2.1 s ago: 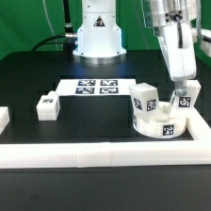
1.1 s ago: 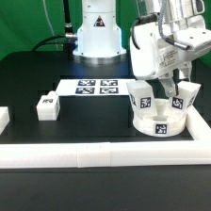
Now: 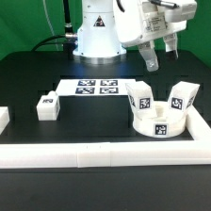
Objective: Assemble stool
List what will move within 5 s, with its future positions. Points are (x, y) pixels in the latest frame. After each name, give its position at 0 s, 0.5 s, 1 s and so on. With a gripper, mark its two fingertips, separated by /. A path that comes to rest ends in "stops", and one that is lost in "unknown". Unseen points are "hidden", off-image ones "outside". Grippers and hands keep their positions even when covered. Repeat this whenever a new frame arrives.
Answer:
gripper: (171, 61)/(157, 68) (157, 63)/(164, 68) (148, 65)/(168, 67) (120, 69)/(152, 65) (79, 77)/(116, 73) (70, 81)/(106, 77) (35, 97)/(70, 95) (42, 97)/(76, 94) (34, 95)/(70, 93) (26, 100)/(62, 97) (26, 104)/(60, 101)

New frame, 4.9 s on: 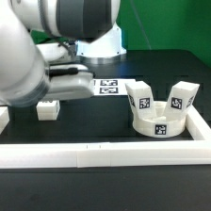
white stool leg: (48, 106) (48, 106) (48, 106) (49, 106) (50, 97) (48, 72) (49, 76) (57, 76) (74, 74) (97, 69) (117, 67)
gripper: (29, 100)/(63, 96) (25, 105)/(59, 103) (28, 112)/(60, 112) (35, 113)/(60, 113) (41, 105)/(58, 105) (40, 76)/(58, 76) (34, 85)/(54, 85) (55, 71)/(73, 71) (51, 75)/(70, 75) (86, 61)/(103, 61) (92, 62)/(109, 62)

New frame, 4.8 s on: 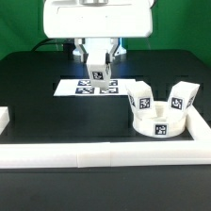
white stool leg: (99, 71) (144, 61) (146, 62) (153, 65) (162, 71) (167, 73) (171, 72) (163, 74) (162, 79) (163, 81) (164, 85)
gripper: (89, 63)/(106, 63) (130, 54)/(147, 54) (138, 55)/(155, 54) (147, 59)/(165, 58) (157, 63)/(175, 62) (157, 64)/(176, 63) (164, 61)/(183, 60) (155, 63)/(173, 62) (155, 67)/(173, 66) (155, 69)/(173, 69) (157, 74)/(175, 74)

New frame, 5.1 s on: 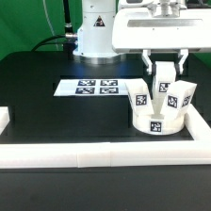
gripper: (157, 74)/(175, 74) (155, 75)/(177, 75) (149, 70)/(184, 70) (149, 68)/(184, 67) (148, 72)/(183, 71) (143, 71)/(178, 70) (140, 71)/(175, 71) (142, 70)/(170, 76) (155, 71)/(175, 80) (159, 74)/(171, 78) (159, 74)/(170, 78)

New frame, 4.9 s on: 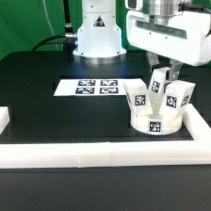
white stool leg: (138, 97) (137, 95) (137, 93) stops
white stool leg: (177, 100) (175, 100) (173, 99) (171, 100) stops
white stool leg: (161, 89) (165, 89) (169, 90) (171, 90) stops
gripper: (159, 74)/(170, 78) (163, 75)/(169, 79) (171, 75)/(173, 79) (175, 72)/(177, 80) (180, 61)/(194, 69) (173, 64)/(199, 69) (166, 66)/(201, 66) (163, 68)/(198, 65) (162, 70)/(193, 65) (164, 73)/(188, 68) (162, 75)/(182, 70)

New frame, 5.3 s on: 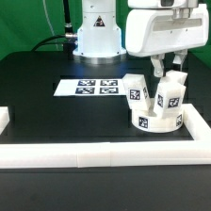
round white stool seat: (158, 115) (157, 115) (158, 115) (158, 115) (157, 115) (155, 114) (152, 113) (150, 113) (153, 114) (154, 114) (156, 114)
white stool leg: (136, 92) (136, 92) (137, 90) (137, 90) (138, 89) (139, 88) (140, 86) stops
white stool leg: (169, 100) (168, 100) (166, 99) (165, 99) (161, 99) (154, 98) (146, 97) (140, 97) (143, 97) (146, 98) (149, 99)
white stool leg: (171, 91) (170, 91) (170, 91) (168, 91) (167, 91) (167, 90) (166, 91) (164, 92) (166, 92) (168, 92) (169, 92)
gripper: (164, 75)/(174, 73) (161, 75)/(174, 73) (161, 74)/(177, 74) (161, 73)/(178, 74) (162, 73)/(177, 75) (165, 73)/(177, 75) (165, 74)/(171, 76) (170, 75)/(170, 78) (175, 75)/(169, 79) (178, 75)/(170, 79) (181, 73)/(169, 80)

